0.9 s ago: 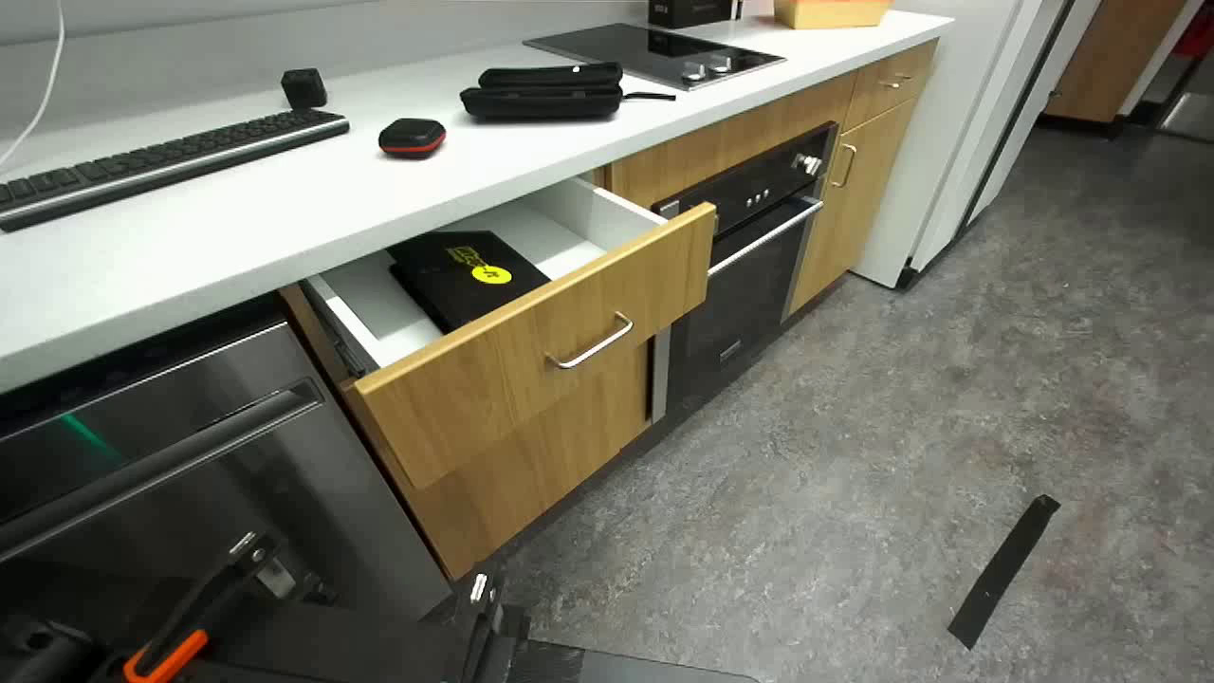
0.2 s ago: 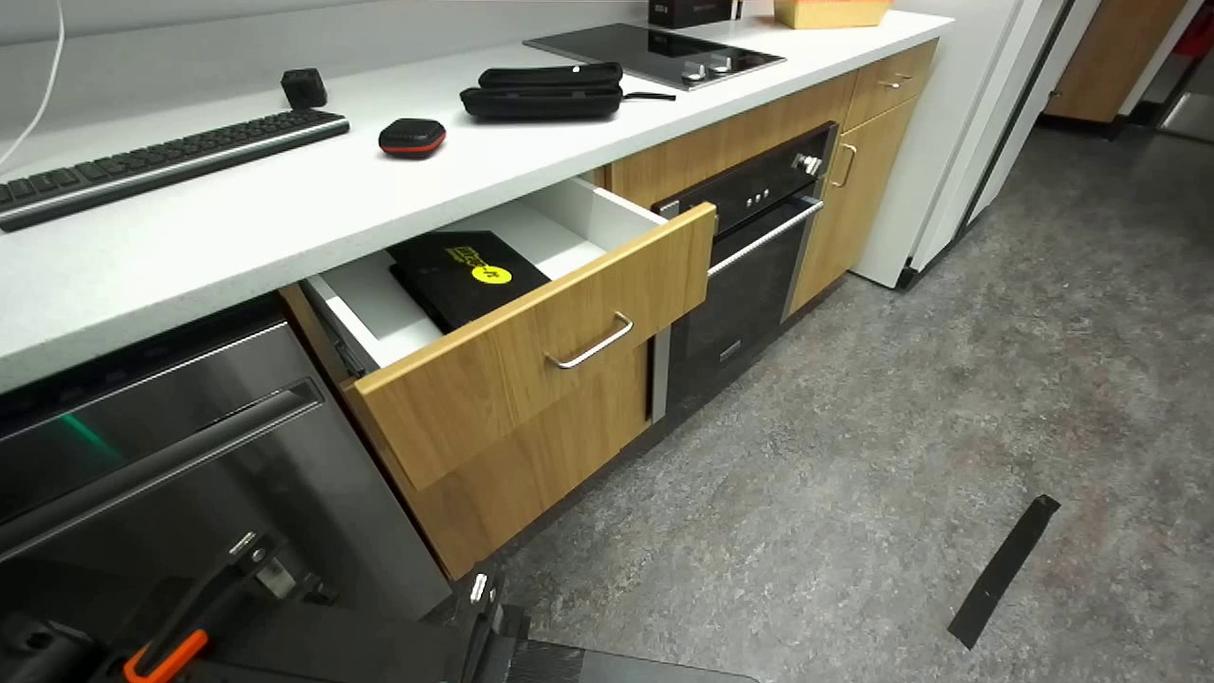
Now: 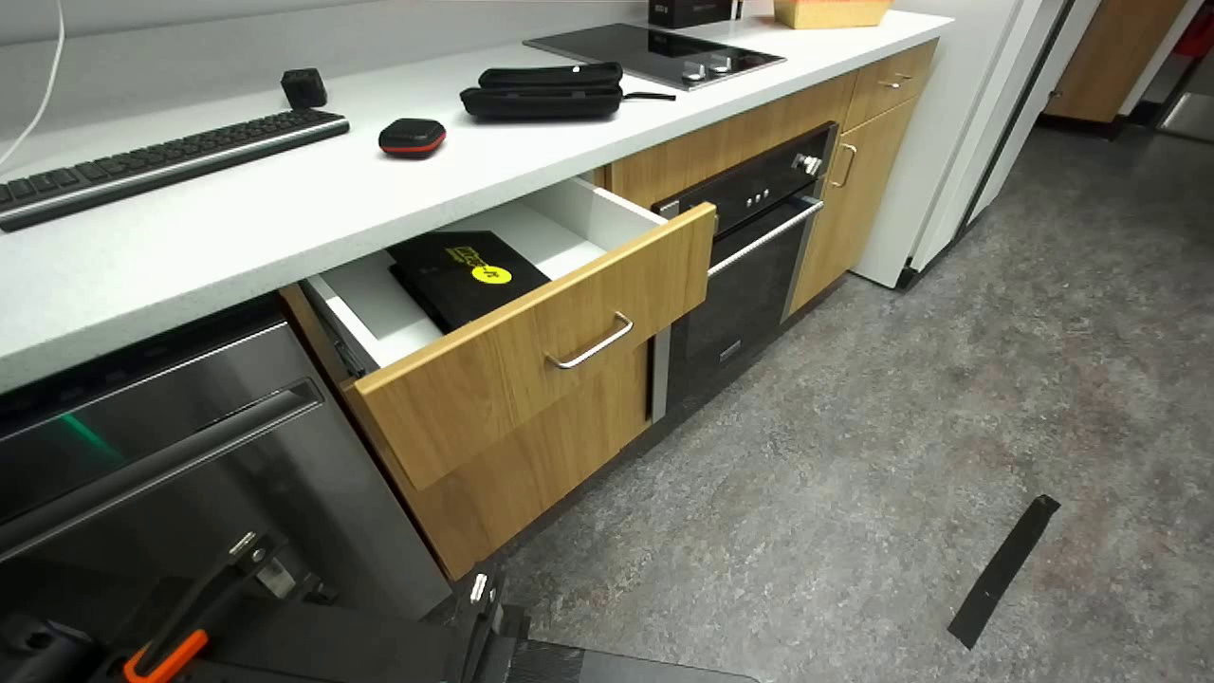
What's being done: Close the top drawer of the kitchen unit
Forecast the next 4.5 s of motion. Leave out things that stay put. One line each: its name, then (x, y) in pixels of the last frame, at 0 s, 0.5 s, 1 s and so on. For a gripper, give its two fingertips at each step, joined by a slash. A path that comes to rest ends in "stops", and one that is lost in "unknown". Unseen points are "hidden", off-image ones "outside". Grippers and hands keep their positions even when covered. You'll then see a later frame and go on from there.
wooden drawer with metal handle: (520, 319) (520, 319) (520, 319) (520, 319) (520, 319) (518, 318) (503, 309) (475, 293) (455, 275) (455, 275)
black box with yellow sticker: (470, 281) (470, 281) (470, 281) (470, 281) (470, 281) (469, 280) (455, 269) (429, 247) hidden hidden
black robot gripper: outside outside (551, 212)/(649, 236) (582, 265)/(672, 289) (625, 315)/(702, 343) (665, 344)/(723, 378) (630, 329)/(675, 364) (579, 298)/(625, 328) (536, 273)/(582, 300) (533, 275)/(580, 302)

